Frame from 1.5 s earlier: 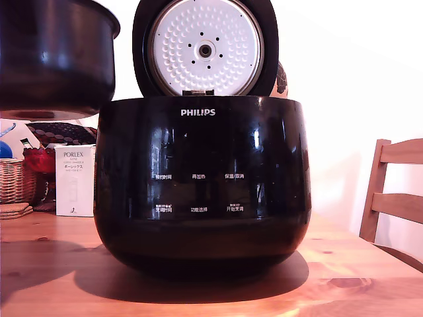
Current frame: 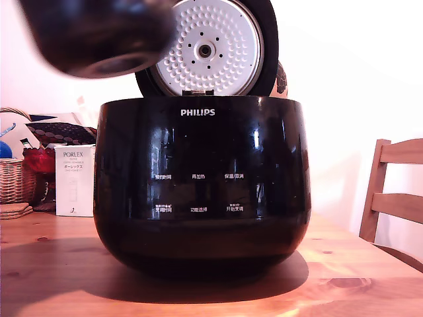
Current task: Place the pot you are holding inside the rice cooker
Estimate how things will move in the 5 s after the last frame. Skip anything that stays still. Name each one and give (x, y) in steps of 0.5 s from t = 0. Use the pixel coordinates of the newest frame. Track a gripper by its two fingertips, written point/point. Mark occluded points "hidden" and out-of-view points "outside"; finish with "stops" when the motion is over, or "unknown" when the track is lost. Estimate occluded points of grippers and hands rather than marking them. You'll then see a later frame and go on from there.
dark metal inner pot: (96, 21) (143, 11) (176, 34) (181, 46) (187, 58) (192, 69) (196, 81) (202, 99) (205, 100) (203, 101) (201, 101)
black robot gripper: outside outside outside outside outside (193, 60)/(200, 56) (192, 74)/(199, 69) (193, 95)/(200, 90) (182, 95)/(190, 90) (168, 97)/(179, 92) (155, 98)/(169, 94)

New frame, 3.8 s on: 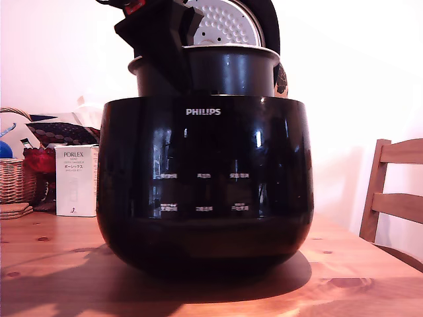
dark metal inner pot: (206, 100) (204, 101) (202, 101) (200, 101) (200, 101) (200, 100) (201, 111) (203, 125) (204, 137) stops
black robot gripper: (187, 94)/(194, 89) (174, 96)/(183, 91) (160, 98)/(173, 93) (150, 99)/(165, 94) (152, 99)/(166, 94) (154, 98)/(167, 94) (154, 96)/(166, 92) (154, 93)/(164, 90) (154, 90)/(163, 88) (163, 68)/(170, 65) (171, 46)/(178, 43)

